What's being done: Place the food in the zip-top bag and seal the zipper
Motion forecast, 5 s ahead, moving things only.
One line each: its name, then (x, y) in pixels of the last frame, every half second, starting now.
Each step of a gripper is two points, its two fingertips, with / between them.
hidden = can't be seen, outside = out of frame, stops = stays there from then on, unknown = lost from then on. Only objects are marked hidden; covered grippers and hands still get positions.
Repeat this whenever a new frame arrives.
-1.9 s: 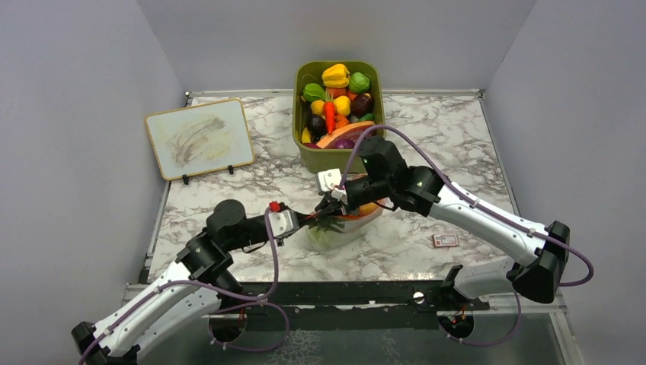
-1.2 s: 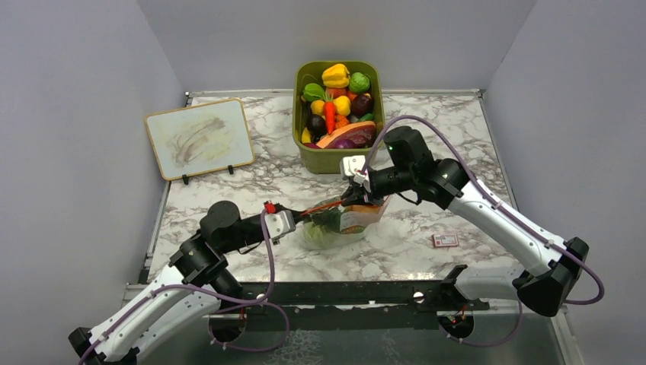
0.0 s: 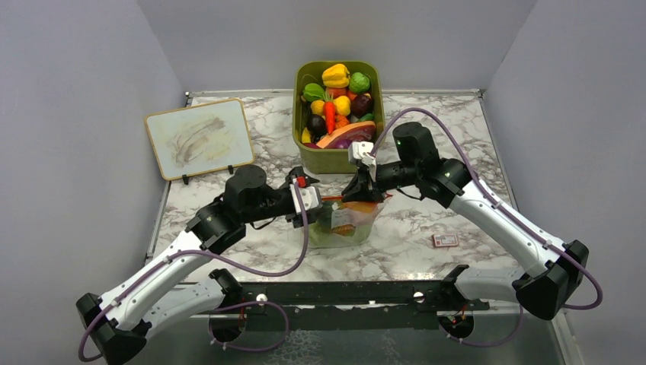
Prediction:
robot's left gripper: (321, 182)/(327, 208) (321, 203)/(321, 203) (321, 204)/(321, 204) (323, 203)/(323, 203) stops
robot's right gripper: (342, 197)/(342, 195) (340, 202)/(342, 189) (372, 173)/(377, 171) (373, 183)/(377, 181) (370, 188)/(374, 187) (373, 191)/(377, 190) (374, 191)/(374, 191) (355, 199)/(356, 199) (341, 209)/(342, 209) (359, 197)/(367, 192) (350, 201)/(357, 187)

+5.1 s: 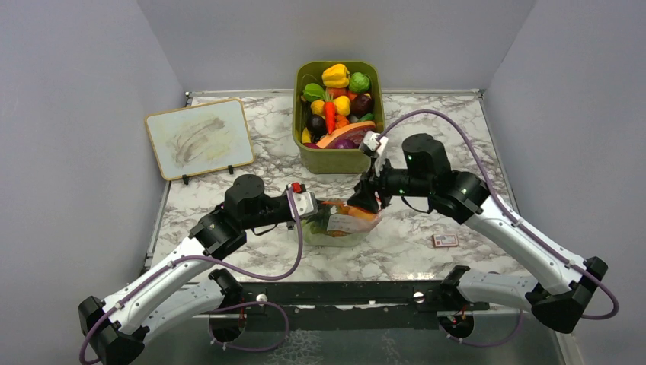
clear zip-top bag with food: (340, 222) (341, 223) (341, 224) (341, 225) (340, 224) (339, 225) (336, 223) (330, 223) (322, 220) (321, 222) (323, 227)
robot's left gripper: (326, 204)/(326, 204) (327, 203)/(327, 204) (326, 203)/(326, 204) (321, 206)/(321, 206) (315, 202)/(317, 211) (331, 192)/(333, 216) (331, 202)/(331, 202) (328, 198)/(328, 199) (320, 205)/(320, 205) (321, 205)/(321, 206) (323, 209)/(323, 210)
robot's right gripper: (348, 200)/(354, 189) (348, 204)/(352, 183) (344, 201)/(344, 199) (356, 201)/(356, 199) (365, 201)/(366, 199) (348, 202)/(348, 201) (350, 197)/(351, 195) (365, 192)/(366, 190) (364, 201)/(370, 189) (359, 187)/(367, 181) (356, 202)/(363, 179)

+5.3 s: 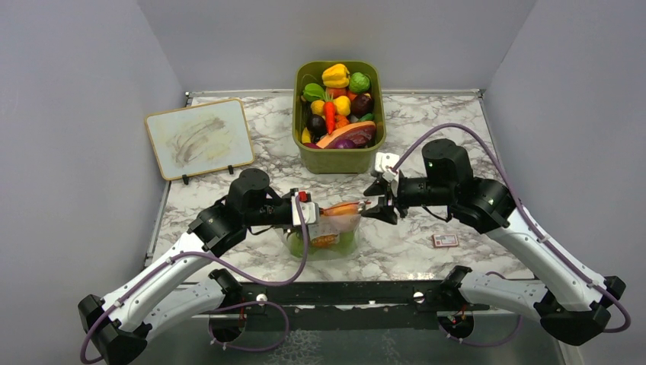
robot's left gripper: (324, 211)/(324, 211) (324, 212)/(324, 212) (324, 212)/(324, 212) (325, 211)/(325, 211) (325, 211)/(325, 211) (326, 211)/(326, 211) (326, 211)/(326, 211) (326, 211)/(326, 212) (322, 215)/(322, 215) (323, 217)/(323, 218) (341, 195)/(342, 216)
robot's right gripper: (362, 212)/(364, 194) (359, 212)/(359, 200) (350, 209)/(350, 206) (347, 209)/(347, 199) (358, 206)/(358, 191) (357, 207)/(357, 201) (352, 206)/(352, 204) (345, 206)/(346, 196) (368, 221)/(370, 199) (360, 215)/(360, 214) (355, 219)/(355, 217)

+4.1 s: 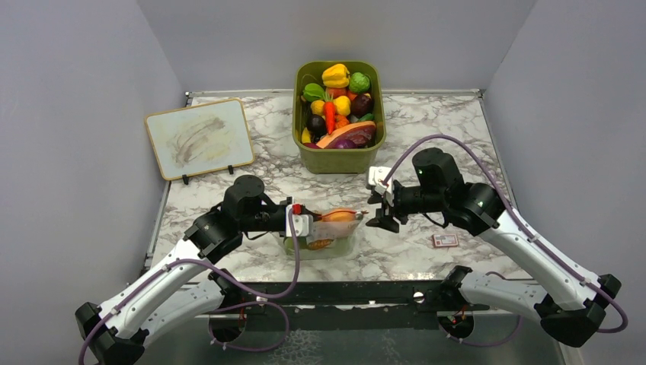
robot's left gripper: (323, 217)/(323, 217) (326, 202)/(327, 220) (345, 199)/(345, 220) (354, 215)/(353, 217) (332, 215)/(332, 217) (327, 220)/(327, 222) (331, 219)/(331, 221) (333, 218)/(333, 219) (333, 218)/(333, 219) stops
robot's right gripper: (366, 222)/(367, 203) (359, 218)/(359, 217) (353, 218)/(353, 217) (351, 217)/(351, 216) (355, 217)/(355, 215) (359, 222)/(361, 207) (359, 213)/(360, 208) (358, 213)/(359, 209) (359, 214)/(360, 212) (359, 211)/(359, 210) (348, 212)/(348, 211)

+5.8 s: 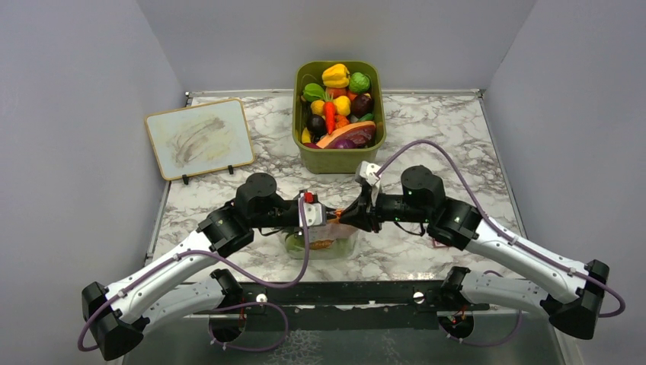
robot's left gripper: (337, 213)/(337, 215) (338, 218)/(338, 220) (338, 220)/(338, 221) (339, 220)/(339, 222) (339, 221)/(338, 223) (338, 223)/(338, 224) stops
robot's right gripper: (340, 217)/(341, 213) (358, 210)/(364, 197) (368, 220)/(373, 208) (363, 217)/(367, 206) (364, 220)/(368, 210) (366, 221)/(369, 212) (359, 223)/(362, 215) (367, 225)/(369, 215) (364, 228)/(366, 218) (362, 230)/(364, 219) (356, 230)/(358, 220)

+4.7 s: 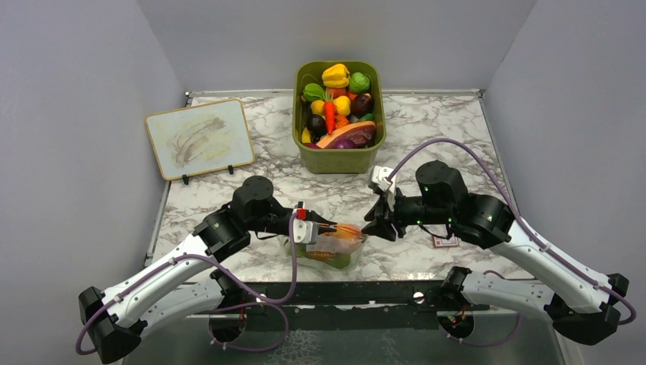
clear zip-top bag with food: (325, 245) (325, 246) (326, 244) (327, 235) (327, 231) (326, 234) (326, 232) (326, 230) (331, 234) stops
robot's left gripper: (338, 227)/(338, 229) (337, 228)/(337, 229) (338, 228)/(337, 230) (336, 210)/(336, 212) (331, 206)/(332, 208) (334, 211)/(334, 212) stops
robot's right gripper: (362, 230)/(364, 219) (354, 230)/(356, 220) (346, 228)/(348, 218) (360, 212)/(366, 194) (366, 217)/(377, 198) (356, 201)/(358, 194) (353, 209)/(358, 196) (356, 202)/(357, 201) (355, 195)/(356, 193) (359, 194)/(366, 181) (358, 209)/(363, 196)

